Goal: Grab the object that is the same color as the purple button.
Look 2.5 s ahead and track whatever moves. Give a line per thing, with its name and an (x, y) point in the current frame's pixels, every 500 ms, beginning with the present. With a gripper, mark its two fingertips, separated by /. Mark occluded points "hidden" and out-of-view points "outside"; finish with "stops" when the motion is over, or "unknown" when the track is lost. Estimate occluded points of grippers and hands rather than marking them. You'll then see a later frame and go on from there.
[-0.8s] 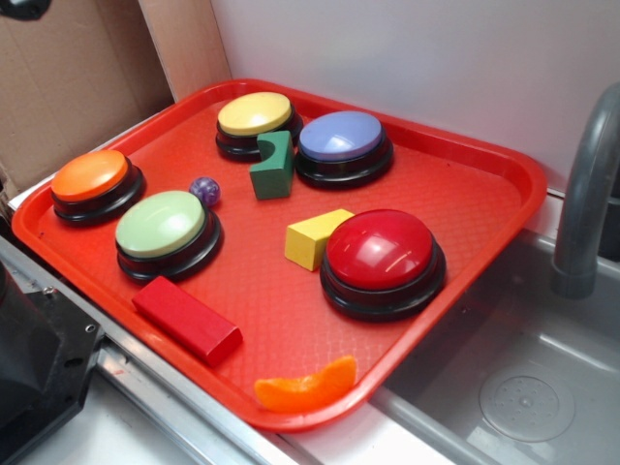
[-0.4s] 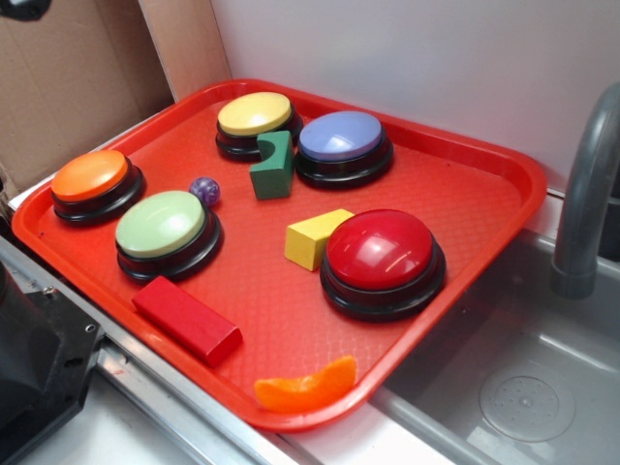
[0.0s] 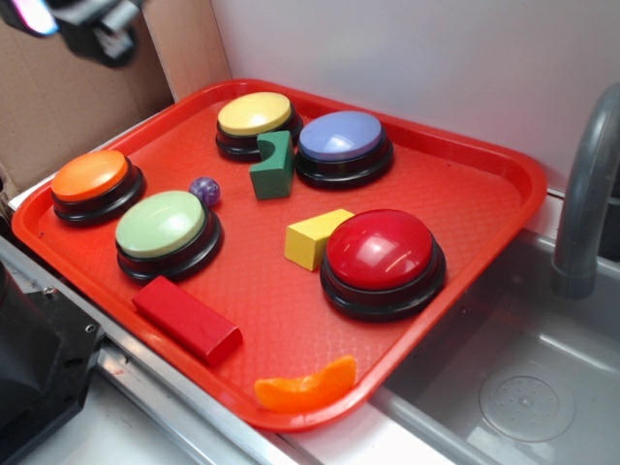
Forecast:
small purple ball: (204, 192) (204, 192) (204, 192) (203, 193) (186, 179) (191, 96)
light green button with black base: (169, 236) (169, 236) (169, 236) (169, 238) (161, 242) (158, 244)
robot's right gripper: (57, 37)/(116, 58) (140, 110)/(197, 130) (176, 163)/(227, 184) (180, 194)/(228, 211) (176, 198)/(209, 210) (183, 108)/(224, 117)

